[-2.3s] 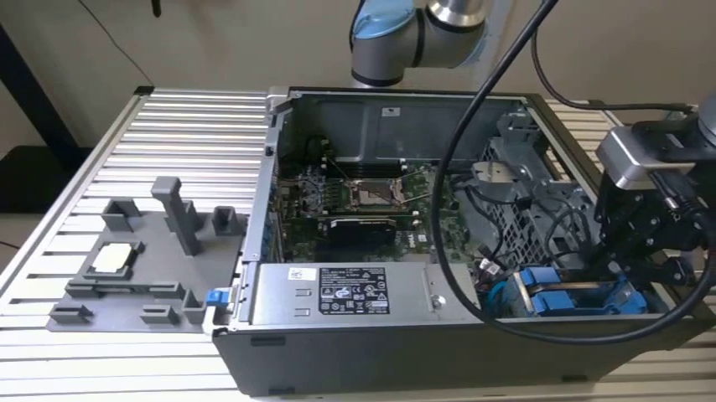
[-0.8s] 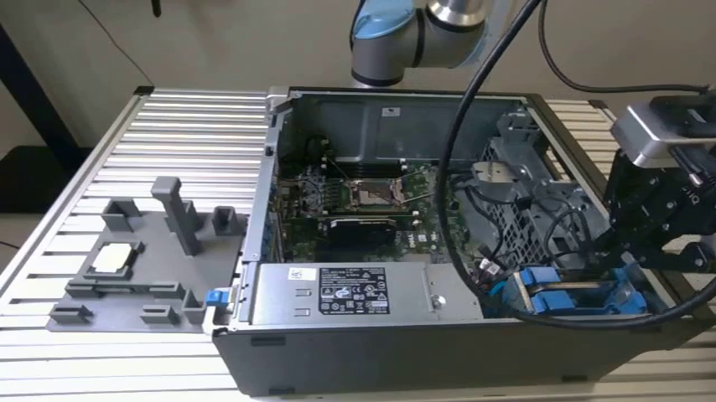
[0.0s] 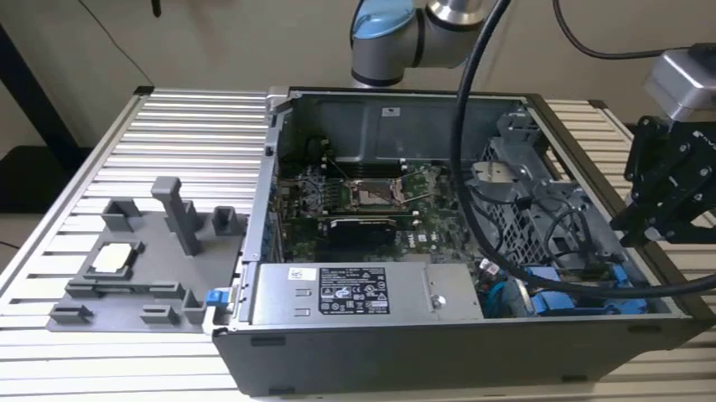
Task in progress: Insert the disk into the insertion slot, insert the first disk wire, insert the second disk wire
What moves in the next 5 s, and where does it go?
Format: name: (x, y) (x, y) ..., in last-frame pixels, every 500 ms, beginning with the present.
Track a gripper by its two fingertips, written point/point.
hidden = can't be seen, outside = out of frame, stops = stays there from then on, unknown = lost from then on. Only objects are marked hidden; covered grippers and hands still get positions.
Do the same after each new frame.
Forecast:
gripper: (622, 226)/(631, 241) (624, 223)/(633, 238) (620, 218)/(629, 233) (607, 202)/(615, 215) (596, 188)/(604, 201) (594, 185)/(601, 197) (590, 185)/(597, 197) (576, 185)/(583, 197) (562, 184)/(569, 196) (554, 181)/(561, 193) (538, 181)/(544, 193)

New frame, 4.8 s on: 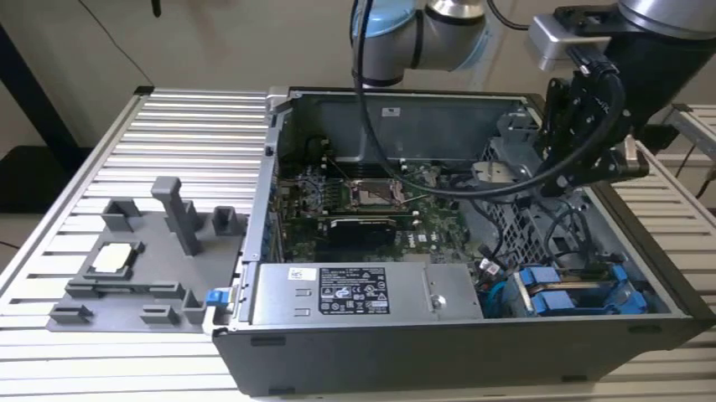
gripper: (544, 181)/(550, 192) (531, 184)/(537, 196) (522, 188)/(528, 199) (516, 188)/(522, 199) (515, 190)/(521, 201) (517, 195)/(524, 206) (518, 198)/(525, 208) stops

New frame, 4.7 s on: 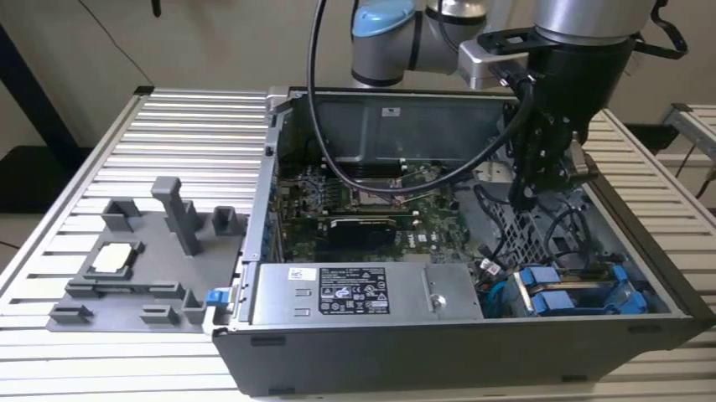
black disk cable: (492, 209) (497, 212) (502, 216) (507, 220) (510, 222) (513, 223) (515, 224) (518, 225) (520, 226) (522, 227) (527, 227)
gripper: (521, 201)/(523, 205) (523, 206)/(525, 210) (529, 218)/(532, 222) (536, 231)/(539, 235) (545, 243)/(548, 248) (552, 250)/(555, 255) (556, 251)/(559, 256) (556, 251)/(559, 256) (552, 245)/(555, 250) (557, 251)/(560, 256) (563, 257)/(566, 263)

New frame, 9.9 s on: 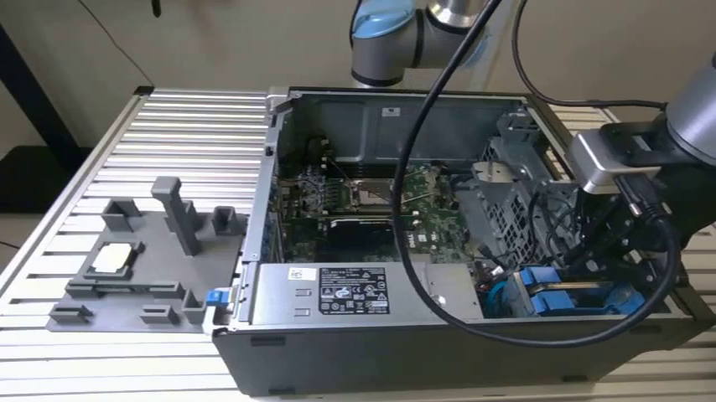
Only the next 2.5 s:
gripper: (577, 262)/(580, 267) (576, 263)/(579, 269) (576, 258)/(582, 271) (586, 245)/(593, 258) (596, 233)/(604, 246) (596, 233)/(604, 246)

